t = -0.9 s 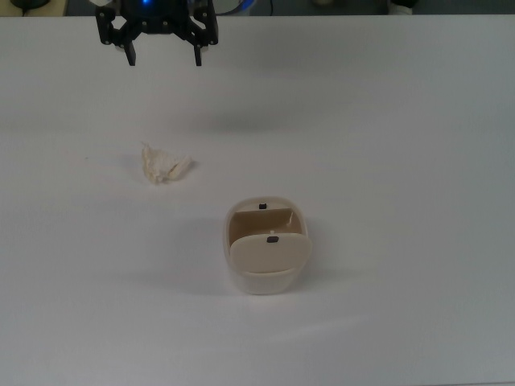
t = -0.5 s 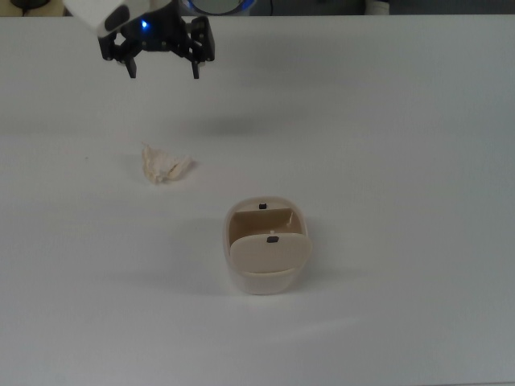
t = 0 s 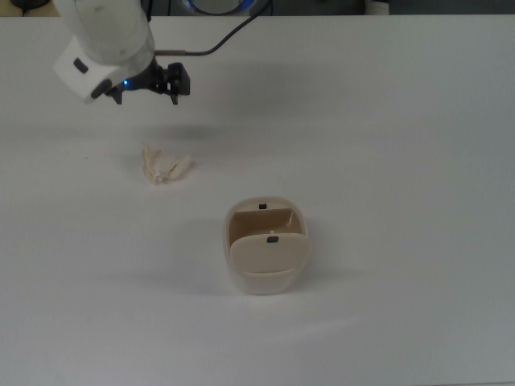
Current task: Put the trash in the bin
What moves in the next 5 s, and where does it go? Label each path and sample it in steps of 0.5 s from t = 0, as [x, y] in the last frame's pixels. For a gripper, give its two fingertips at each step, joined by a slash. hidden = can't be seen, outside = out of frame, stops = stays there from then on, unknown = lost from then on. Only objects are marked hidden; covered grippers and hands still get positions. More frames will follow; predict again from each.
crumpled white tissue: [164, 165] [164, 165] [161, 168] [162, 166] [201, 168] [268, 213] [263, 240] [258, 241] stops
black two-finger gripper: [119, 104]/[175, 104] [127, 141]/[169, 140] [138, 159]/[158, 159] [151, 157]/[154, 156] [185, 161]/[190, 160] [249, 210]/[255, 208] [237, 219]/[269, 215] [192, 131]/[253, 128] [152, 33]/[220, 36] [146, 27]/[214, 31] [146, 29]/[213, 33]

